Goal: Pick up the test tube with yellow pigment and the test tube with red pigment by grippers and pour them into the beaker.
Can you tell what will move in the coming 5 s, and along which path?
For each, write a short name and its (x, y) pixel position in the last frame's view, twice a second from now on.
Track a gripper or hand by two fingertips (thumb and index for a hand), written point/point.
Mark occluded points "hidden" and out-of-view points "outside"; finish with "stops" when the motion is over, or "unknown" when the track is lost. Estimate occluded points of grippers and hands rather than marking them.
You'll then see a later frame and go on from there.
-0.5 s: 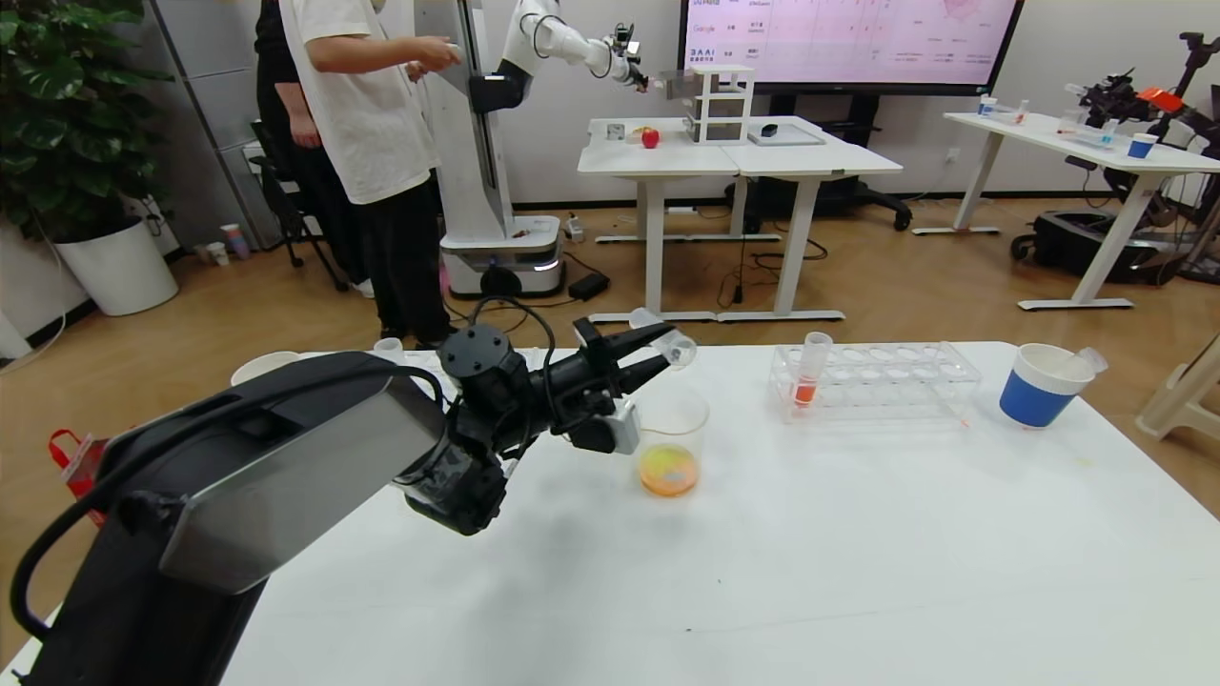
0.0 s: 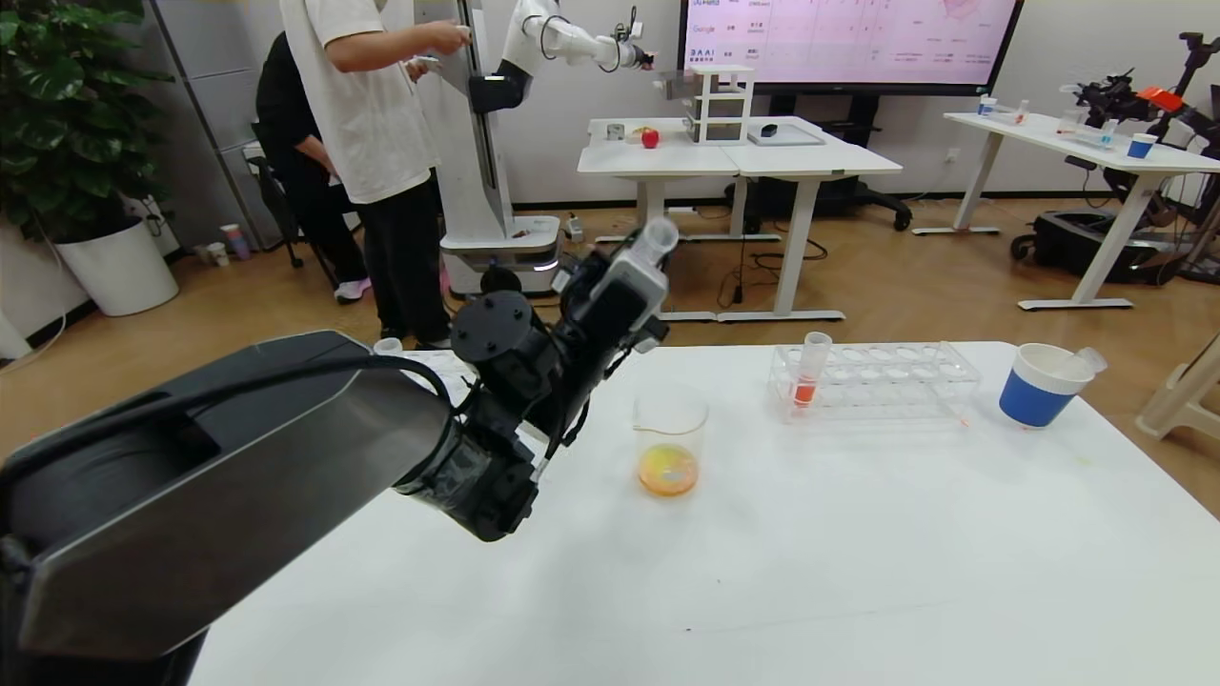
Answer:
clear empty test tube: (635, 267) (552, 273) (469, 278) (357, 281) (263, 297) (250, 324) (259, 351) (269, 364) (278, 377) (290, 387) (290, 387)
human hand on the right: (467, 29)/(469, 40) (482, 23)/(486, 32) (498, 17)/(503, 25) (504, 15)/(510, 23) (507, 15)/(515, 25) (504, 13)/(512, 22) (492, 6)/(499, 15) (482, 19)/(488, 30) (473, 32)/(477, 44) (473, 54)/(477, 66) (482, 69)/(488, 78)
robot's left gripper: (645, 238)/(666, 254) (548, 210)/(577, 212) (462, 255)/(490, 255) (334, 263)/(361, 260) (249, 279)/(274, 276) (232, 307)/(256, 302) (240, 329)/(263, 325) (248, 347)/(270, 343) (217, 351)/(298, 334) (232, 302)/(317, 288) (300, 263)/(391, 261)

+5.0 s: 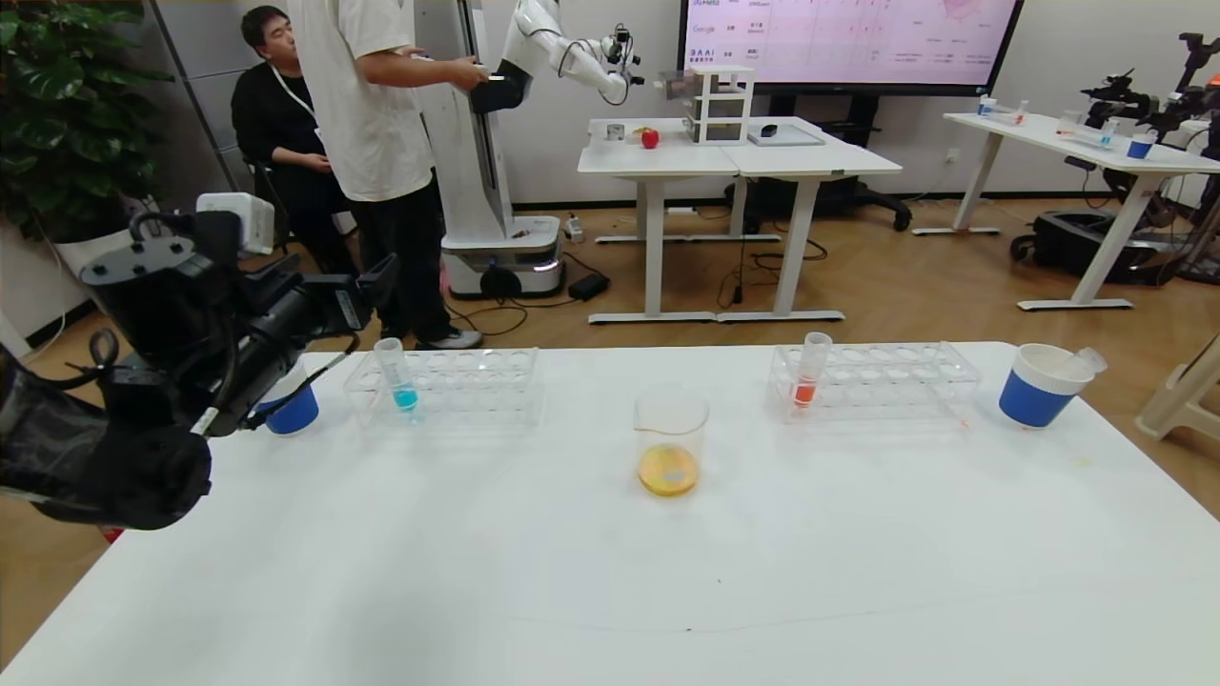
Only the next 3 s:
human hand on the right: (482, 69)/(488, 78) (489, 71)/(495, 81) (497, 74)/(502, 83) (503, 76)/(509, 86) (505, 73)/(511, 82) stops
robot's left gripper: (300, 263)/(391, 261) (211, 221)/(326, 222) outside/(84, 244) outside outside outside outside

